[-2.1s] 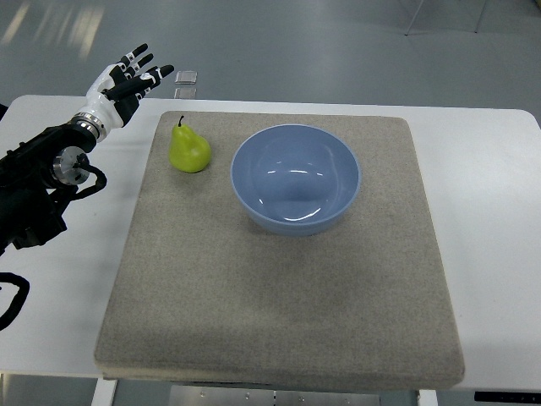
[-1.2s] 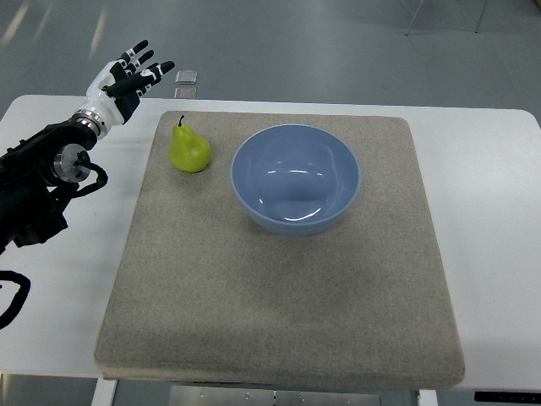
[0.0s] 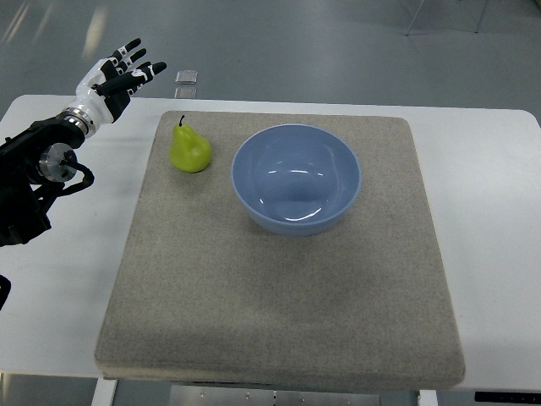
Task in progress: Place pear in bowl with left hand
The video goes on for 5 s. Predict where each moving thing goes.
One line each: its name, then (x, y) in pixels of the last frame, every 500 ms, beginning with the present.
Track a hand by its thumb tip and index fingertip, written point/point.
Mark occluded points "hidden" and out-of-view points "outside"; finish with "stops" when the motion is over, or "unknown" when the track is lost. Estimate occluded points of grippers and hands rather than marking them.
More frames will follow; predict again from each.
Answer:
green pear: (189, 150) (189, 150) (189, 150) (189, 150) (189, 150) (189, 150) (188, 149) (187, 149) (187, 148) (205, 132) (238, 106)
white and black robot hand: (165, 65)/(139, 41) (177, 79)/(160, 34) (172, 108)/(175, 61) (168, 136)/(191, 88) (164, 164)/(206, 114) (174, 165)/(214, 117) (178, 168)/(215, 123) (178, 172)/(212, 131) (181, 172)/(208, 140) (201, 158)/(228, 123) (232, 134)/(263, 96)

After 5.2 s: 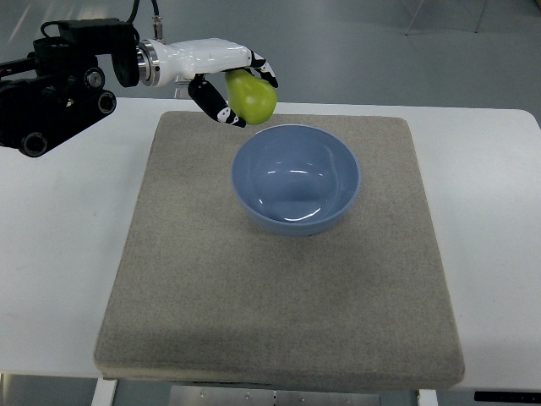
green pear: (250, 96) (274, 126) (298, 156) (299, 175) (300, 183) stops
white and black robot hand: (244, 125)/(276, 85) (265, 153)/(301, 119) (286, 181)/(326, 153) (285, 197)/(327, 173) (280, 203)/(340, 163) (265, 160)/(306, 108) (250, 116)/(272, 51) (219, 76)/(216, 12) (174, 58)/(142, 19) (168, 66)/(138, 56) (166, 65)/(141, 56)

